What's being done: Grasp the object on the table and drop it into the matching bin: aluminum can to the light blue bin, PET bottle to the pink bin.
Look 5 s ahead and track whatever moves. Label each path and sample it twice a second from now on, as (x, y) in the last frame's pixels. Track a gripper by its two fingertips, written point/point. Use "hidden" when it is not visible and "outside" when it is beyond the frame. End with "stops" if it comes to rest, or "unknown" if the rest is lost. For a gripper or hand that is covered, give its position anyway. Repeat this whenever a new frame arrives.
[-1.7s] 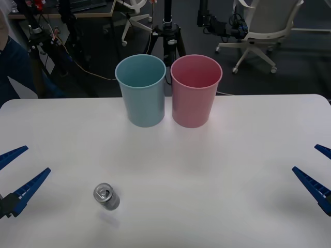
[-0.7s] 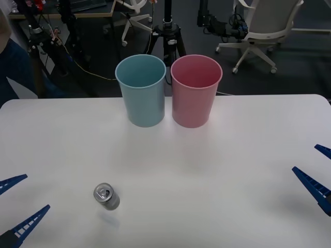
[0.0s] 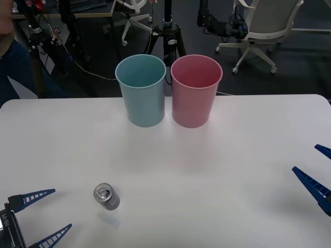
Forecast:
silver aluminum can: (107, 196) (107, 196) (107, 196) (107, 196) (107, 196) (105, 194) (93, 183) (76, 167) (60, 148) (56, 112) (81, 79)
robot's left gripper: (68, 224)/(53, 193) (93, 224)/(80, 193) (111, 215)/(97, 185) (120, 205)/(105, 177) (119, 197)/(111, 182) (116, 191)/(115, 189) (106, 180)/(105, 178) (88, 165)/(87, 163) (70, 142)/(69, 140) (67, 104)/(66, 103) (88, 64)/(87, 62)

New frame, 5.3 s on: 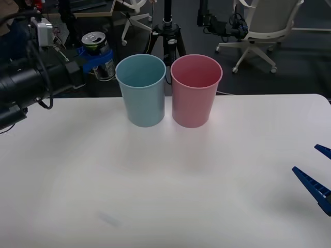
silver aluminum can: (99, 56) (125, 42) (134, 39) (138, 43) hidden hidden hidden hidden hidden hidden hidden
robot's left gripper: (109, 48)/(108, 47) (134, 34)/(133, 33) (142, 32)/(141, 32) (147, 36)/(141, 33) (157, 40)/(132, 27) (157, 39)/(132, 26) (145, 46)/(121, 30) (117, 64)/(95, 47) (94, 96)/(74, 78) (79, 127)/(58, 108) (68, 153)/(46, 133)

